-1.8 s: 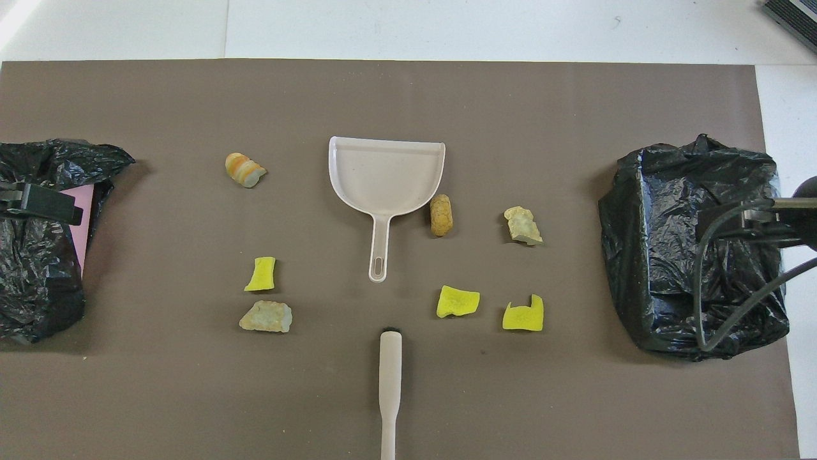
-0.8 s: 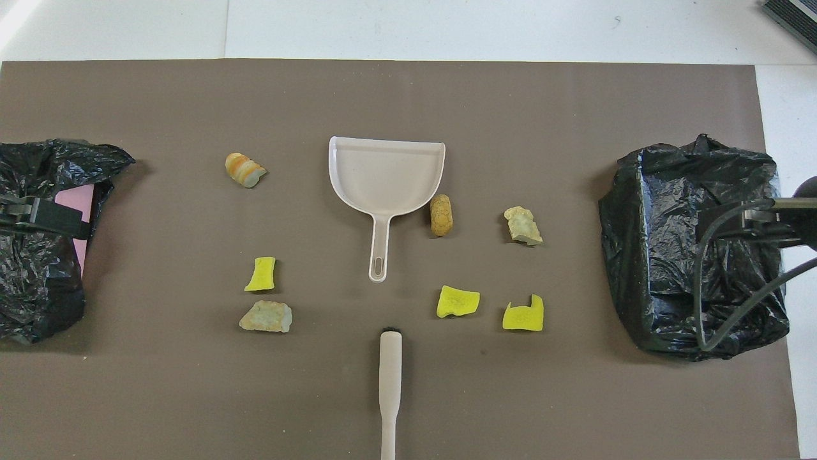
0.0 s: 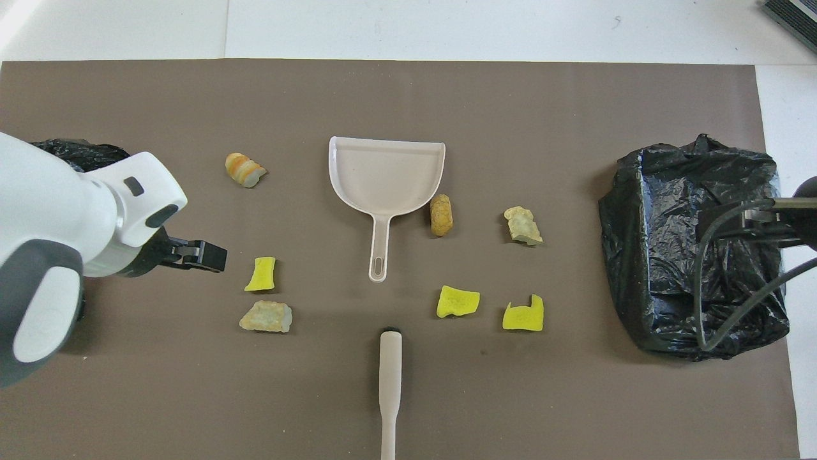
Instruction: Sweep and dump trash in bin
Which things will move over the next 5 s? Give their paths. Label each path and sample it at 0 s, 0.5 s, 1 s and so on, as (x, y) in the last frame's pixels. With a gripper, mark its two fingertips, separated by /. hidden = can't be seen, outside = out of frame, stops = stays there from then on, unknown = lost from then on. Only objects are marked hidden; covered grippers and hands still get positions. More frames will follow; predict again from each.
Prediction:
beige dustpan: (386, 187) (386, 187) (386, 187) (386, 187) (386, 187) (386, 187) (386, 187) (386, 187) (389, 184) (385, 193) (378, 229)
beige hand brush: (389, 406) (389, 406) (389, 406) (389, 406) (388, 406) (365, 392) (304, 376) (275, 368) (241, 369) (219, 370) (238, 349)
large pale food chunk: (267, 317) (267, 317) (267, 317) (267, 317) (267, 317) (267, 317) (257, 321) (234, 327) (227, 325) (230, 316) (245, 293)
robot's left gripper: (250, 281)/(189, 275) (344, 345)/(288, 340) (403, 409)/(353, 404) (409, 438)/(362, 431) (389, 436)/(373, 434) (346, 398)/(332, 399) (310, 399)/(296, 403) (293, 385)/(280, 393) (248, 362)/(236, 372) (241, 393)/(230, 404) (265, 360)/(254, 369)
robot's right gripper: (779, 238)/(702, 233) (779, 238)/(702, 233) (783, 235)/(705, 230) (712, 205)/(642, 201) (535, 205)/(478, 198) (424, 216)/(374, 209) (392, 231)/(346, 227) (392, 230)/(362, 227) (400, 216)/(383, 214) (409, 232)/(393, 237) (433, 232)/(425, 247)

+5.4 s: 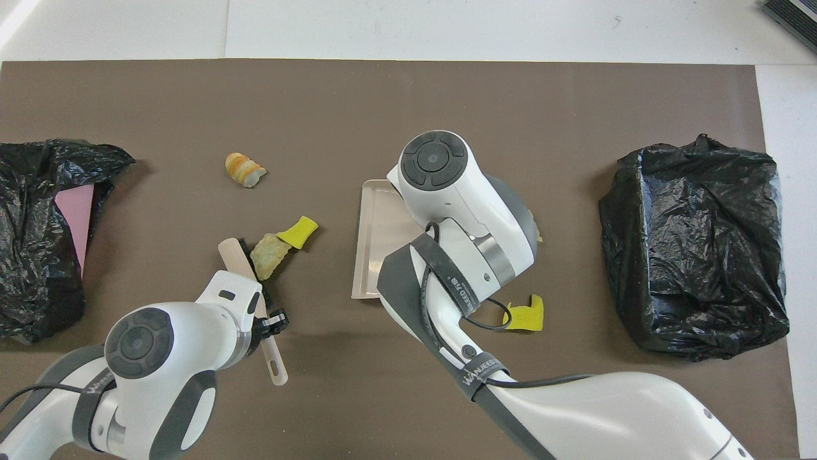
beige dustpan: (406, 244) (408, 253) (406, 257) (402, 264) (400, 271) (400, 273) (400, 273) (400, 273) (403, 269) (427, 254) (511, 232)
beige hand brush: (254, 310) (245, 263) (214, 223) (188, 195) (197, 192) (237, 222) (286, 262) (327, 288) (298, 281) (261, 279) (290, 320)
orange striped bread piece: (245, 170) (245, 170) (245, 170) (245, 170) (254, 177) (284, 201) (334, 236) (380, 258) (384, 255) (405, 237) (479, 214)
small yellow sponge scrap: (297, 233) (313, 212) (314, 210) (314, 210) (314, 210) (326, 215) (359, 227) (390, 236) (400, 235) (423, 218) (501, 192)
large pale food chunk: (269, 254) (278, 231) (278, 225) (278, 225) (278, 227) (284, 237) (322, 264) (371, 289) (377, 286) (395, 269) (472, 250)
robot's left gripper: (275, 327)/(263, 333) (265, 280)/(252, 283) (208, 230)/(195, 232) (182, 207)/(169, 206) (205, 218)/(194, 213) (244, 259)/(233, 253) (302, 299)/(291, 295) (338, 320)/(327, 316) (291, 302)/(278, 302) (274, 303)/(261, 307) (323, 358)/(310, 362)
robot's right gripper: (451, 228)/(450, 245) (454, 236)/(455, 252) (450, 243)/(451, 260) (450, 259)/(450, 276) (452, 262)/(452, 279) (453, 263)/(453, 279) (453, 264)/(453, 280) (454, 264)/(454, 281) (454, 262)/(454, 278) (485, 238)/(485, 255) (605, 205)/(607, 225)

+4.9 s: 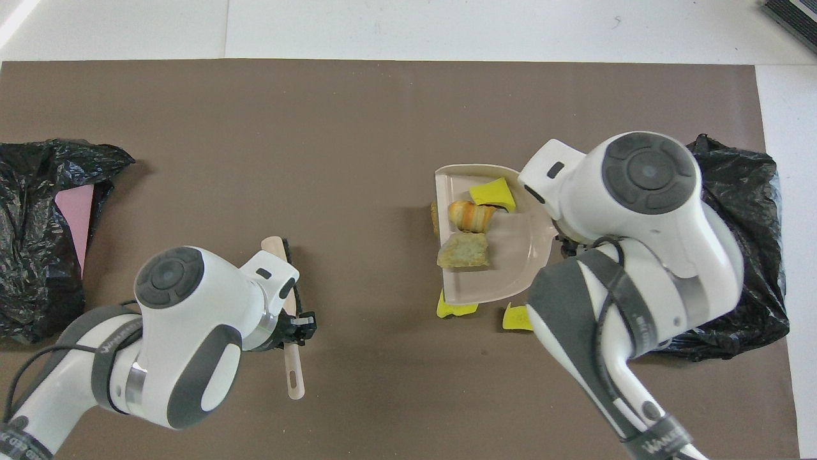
beige dustpan: (503, 234) (563, 224) (717, 227) (763, 248) (754, 245) (750, 252) (753, 256) (767, 258) (754, 236) (687, 183) (583, 149)
beige hand brush: (286, 316) (318, 346) (341, 369) stops
orange striped bread piece: (471, 216) (527, 204) (683, 210) (731, 229) (724, 227) (707, 234) (679, 239) (656, 240) (656, 240) (656, 240) hidden
small yellow sponge scrap: (493, 194) (550, 181) (705, 184) (754, 204) (747, 202) (727, 206) (702, 223) (693, 243) (703, 244) hidden hidden
large pale food chunk: (463, 252) (522, 243) (682, 248) (731, 267) (721, 264) (714, 270) (692, 275) (668, 277) (668, 277) hidden hidden
robot's left gripper: (313, 349)/(300, 353) (355, 389)/(342, 392) (349, 355)/(305, 366) (279, 276)/(229, 293) (228, 212)/(175, 225) (158, 202)/(102, 211) (102, 204)/(40, 207) (90, 195)/(22, 198) (106, 201)/(38, 201) stops
robot's right gripper: (585, 209)/(588, 228) (721, 200)/(726, 220) outside outside outside outside outside outside outside (761, 205)/(747, 225) (642, 181)/(623, 195)

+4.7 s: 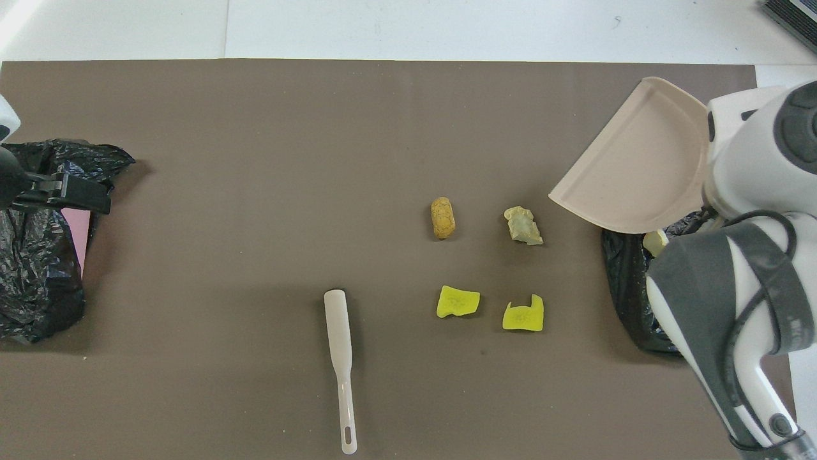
beige dustpan: (648, 165) (535, 137) (435, 141) (373, 165) (348, 185) (346, 192) stops
robot's left gripper: (102, 205)/(33, 204) (101, 205)/(33, 205) (102, 205)/(33, 205) (103, 207)/(34, 206) (105, 208)/(36, 207) (106, 208)/(38, 207) (144, 203)/(79, 199) (246, 199)/(189, 193) (334, 223)/(284, 219) (363, 247)/(315, 246) (364, 252)/(329, 254)
robot's right gripper: (718, 197)/(702, 215) (564, 185)/(545, 193) (453, 191)/(434, 193) (383, 212)/(366, 212) (355, 237)/(339, 238) (358, 237)/(325, 238) (358, 303)/(308, 304) (361, 378)/(311, 385) (371, 405)/(324, 413) (355, 406)/(342, 408) (366, 416)/(352, 417)

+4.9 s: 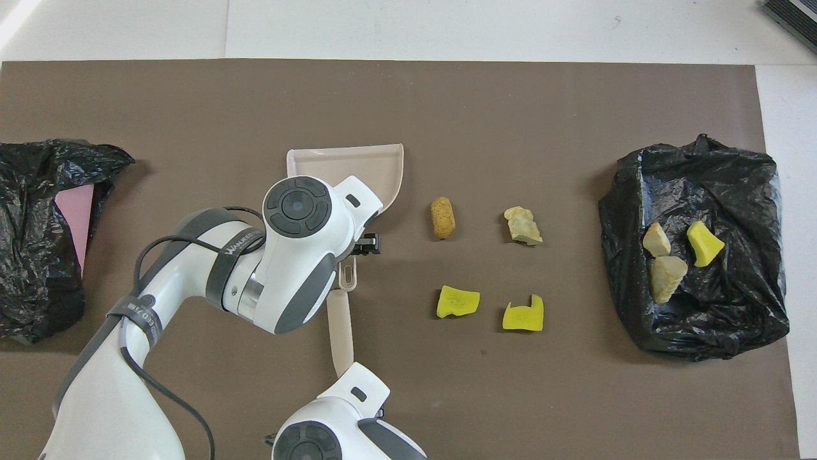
beige dustpan: (346, 193) (346, 193) (323, 176) (296, 187) (283, 202) (297, 232) (335, 262) (350, 266) (351, 264) (345, 247) (344, 232)
beige hand brush: (343, 369) (378, 379) (507, 374) (562, 359) (536, 356) (502, 342) (466, 324) (448, 323) (405, 340) (423, 295) (460, 258)
yellow sponge scrap: (457, 302) (457, 302) (457, 302) (457, 302) (457, 302) (446, 298) (424, 294) (410, 296) (361, 303) (360, 283) (363, 266)
notched yellow sponge scrap: (525, 316) (525, 316) (525, 316) (525, 316) (514, 312) (489, 298) (454, 280) (434, 277) (377, 286) (373, 259) (373, 237)
robot's left gripper: (365, 251)/(325, 253) (350, 250)/(334, 250) (300, 238)/(284, 234) (236, 241)/(224, 230) (203, 240)/(197, 225) (223, 251)/(223, 234) (270, 279)/(269, 263) (278, 279)/(277, 263) (278, 277)/(277, 261) (272, 266)/(270, 250) (275, 248)/(271, 232)
robot's right gripper: (361, 413)/(347, 414) (437, 443)/(422, 442) (520, 415)/(505, 410) (561, 402)/(546, 395) (526, 392)/(513, 386) (484, 369)/(471, 364) (462, 355)/(449, 350) (434, 373)/(421, 370) (408, 380)/(394, 379) (429, 331)/(415, 331) (509, 283)/(495, 285)

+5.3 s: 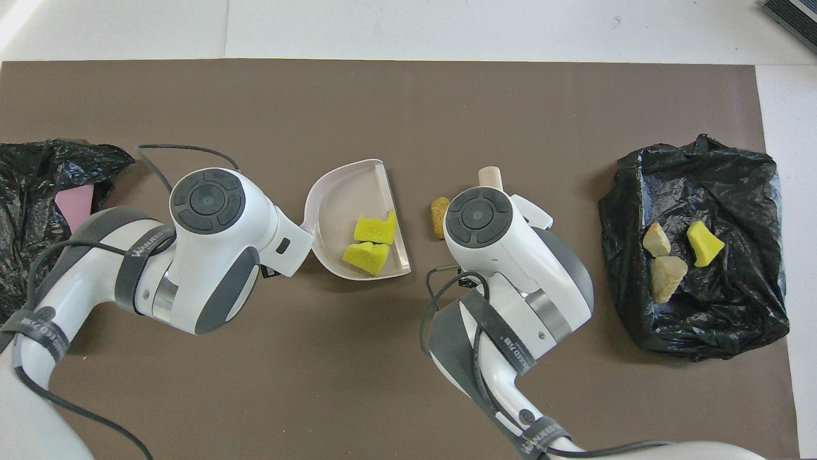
beige dustpan: (347, 224) (365, 234) (367, 236) (370, 239) (371, 239) (368, 235) (345, 224) (301, 200) (241, 185) (171, 183) (74, 201)
beige hand brush: (495, 243) (546, 249) (510, 259) (445, 278) (397, 300) (397, 300) (402, 308) (397, 386) (399, 430) (405, 439) (399, 441)
brown nugget: (442, 216) (442, 216) (437, 215) (422, 213) (398, 208) (396, 204) (373, 194) (327, 169) (271, 153) (205, 151) (113, 167)
small pale food chunk: hidden (522, 226) (489, 234) (427, 249) (382, 259) (382, 257) (378, 248) (332, 227) (274, 215) (204, 218) (108, 239)
yellow sponge scrap: (366, 257) (386, 267) (387, 269) (379, 266) (357, 256) (356, 252) (342, 245) (297, 223) (238, 210) (167, 211) (71, 227)
notched yellow sponge scrap: (375, 229) (393, 239) (394, 241) (385, 236) (361, 220) (359, 216) (337, 207) (290, 183) (232, 168) (164, 166) (70, 181)
robot's left gripper: (279, 250)/(276, 235) (296, 262)/(291, 246) (296, 265)/(292, 249) (302, 266)/(298, 251) (304, 264)/(300, 248) (283, 253)/(279, 238) (260, 243)/(256, 228) (198, 217)/(194, 201) (123, 208)/(120, 191) (36, 217)/(35, 199) outside
robot's right gripper: (544, 278)/(530, 279) (570, 282)/(556, 283) (511, 307)/(498, 309) (453, 319)/(440, 322) (419, 341)/(406, 344) (420, 348)/(406, 350) (411, 383)/(397, 383) outside outside outside outside

